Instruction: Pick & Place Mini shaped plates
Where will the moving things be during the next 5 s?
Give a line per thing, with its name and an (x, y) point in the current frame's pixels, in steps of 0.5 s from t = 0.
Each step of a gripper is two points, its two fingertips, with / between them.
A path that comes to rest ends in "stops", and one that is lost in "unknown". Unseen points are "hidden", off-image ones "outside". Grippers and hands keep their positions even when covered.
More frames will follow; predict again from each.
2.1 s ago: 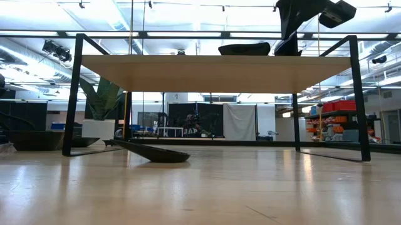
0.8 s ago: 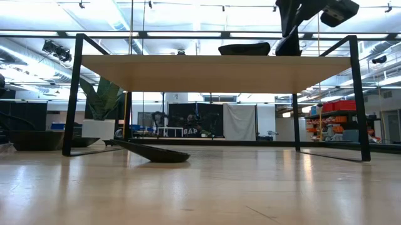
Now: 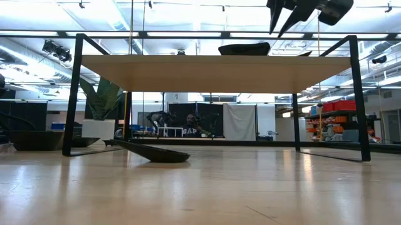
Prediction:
robot's right gripper: (279, 36)/(271, 33) (273, 41)/(267, 40) (277, 42)/(271, 42) (282, 50)/(277, 51) (289, 56)/(288, 57) (282, 67)/(282, 67) (281, 69)/(281, 69) (283, 73)/(283, 73) (291, 75)/(291, 75) (292, 72)/(292, 72) (277, 47)/(277, 47)

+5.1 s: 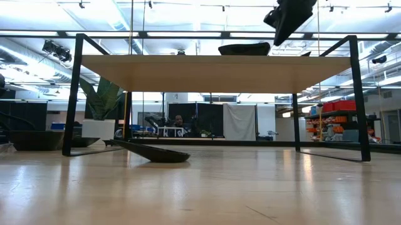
robot's right gripper: (276, 45)/(276, 45) (281, 34)/(281, 34) (291, 24)/(291, 24) (306, 23)/(306, 23) (328, 28)/(328, 28) (332, 29)/(332, 29) (330, 31)/(330, 31) (330, 29)/(330, 30) (330, 28)/(329, 29) (333, 7)/(331, 8) outside

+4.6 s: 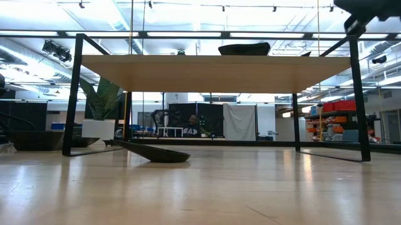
robot's left gripper: outside outside outside outside outside outside outside (135, 30)/(137, 22) (113, 53)/(123, 45) (88, 62)/(102, 55) (82, 84)/(98, 78)
robot's right gripper: outside/(335, 1) outside outside outside stops

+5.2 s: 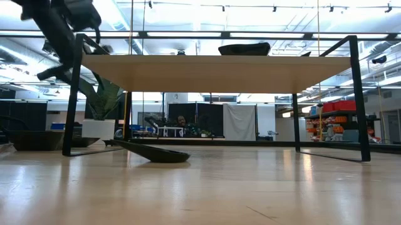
black fan-shaped mini plate: (115, 142) (115, 142) (115, 142) (115, 142) (115, 142) (116, 142) (118, 142) (119, 142) (122, 141) (125, 139) (130, 126)
robot's left gripper: (92, 96)/(107, 89) (93, 117)/(109, 112) (96, 132)/(112, 128) (102, 140)/(117, 138) (101, 144)/(115, 142) (105, 144)/(112, 143) (108, 144)/(110, 143) (111, 142)/(113, 142) (113, 141)/(113, 141) (116, 139)/(116, 139) (122, 128)/(122, 128)

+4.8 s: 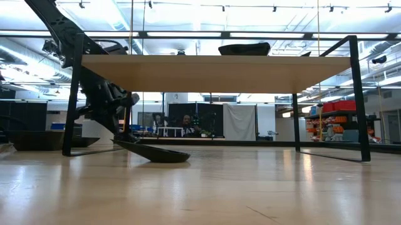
black fan-shaped mini plate: (127, 137) (135, 110) (143, 82) (152, 55) (167, 36) (167, 17) (182, 31) (186, 39) (187, 38) (187, 41) (186, 46)
robot's left gripper: (121, 134)/(121, 134) (127, 119)/(127, 119) (133, 93)/(133, 93) (148, 53)/(148, 53) (158, 36)/(158, 36) (156, 19)/(156, 19) (170, 31)/(170, 31) (173, 39)/(173, 39) (173, 38)/(173, 38) (175, 33)/(176, 33) (175, 33)/(176, 31)

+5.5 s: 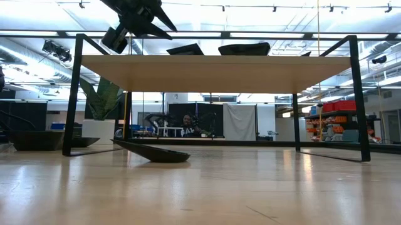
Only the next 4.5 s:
robot's left gripper: (173, 36)/(178, 29) (181, 17)/(185, 9) (181, 7)/(181, 6) outside (185, 13)/outside (189, 29)/(177, 23) (186, 50)/(176, 47) (184, 51)/(179, 50) stops

